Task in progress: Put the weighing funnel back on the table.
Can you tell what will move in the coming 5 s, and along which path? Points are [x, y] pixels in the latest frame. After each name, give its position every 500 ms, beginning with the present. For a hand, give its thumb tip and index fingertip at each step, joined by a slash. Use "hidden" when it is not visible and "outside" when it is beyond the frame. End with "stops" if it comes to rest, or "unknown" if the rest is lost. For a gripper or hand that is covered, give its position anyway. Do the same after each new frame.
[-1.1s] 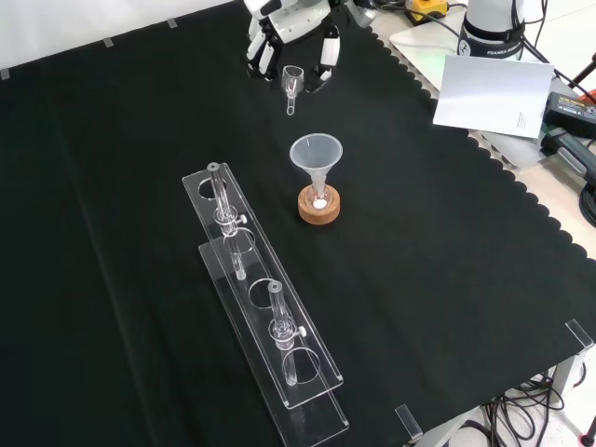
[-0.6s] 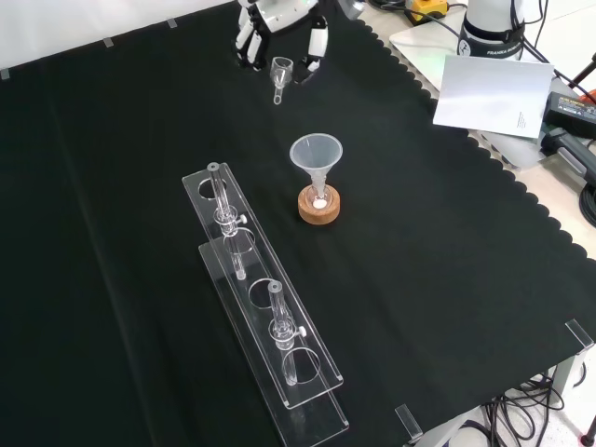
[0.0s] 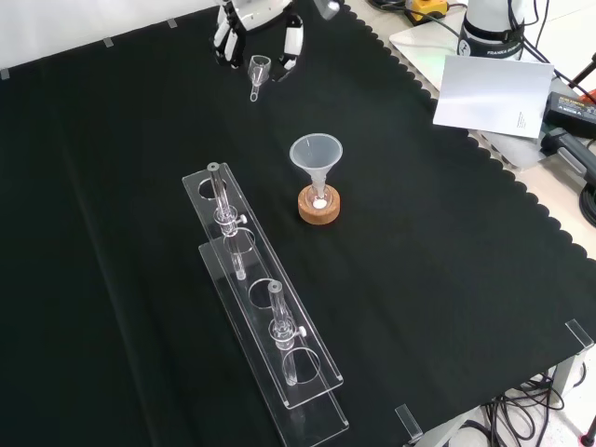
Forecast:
glass weighing funnel: [258, 74] [247, 84] [228, 120] [225, 143] [223, 155] [220, 165] [220, 170] [219, 176] [217, 178] stops
white robot hand: [275, 78]/[237, 65] [262, 88]/[225, 76] [246, 124]/[207, 115] [241, 144]/[205, 142] [237, 156]/[201, 155] [234, 166]/[198, 165] [233, 171]/[197, 171] [232, 177]/[196, 178] [230, 179]/[193, 179] [232, 180]/[194, 180] [236, 177]/[186, 178]

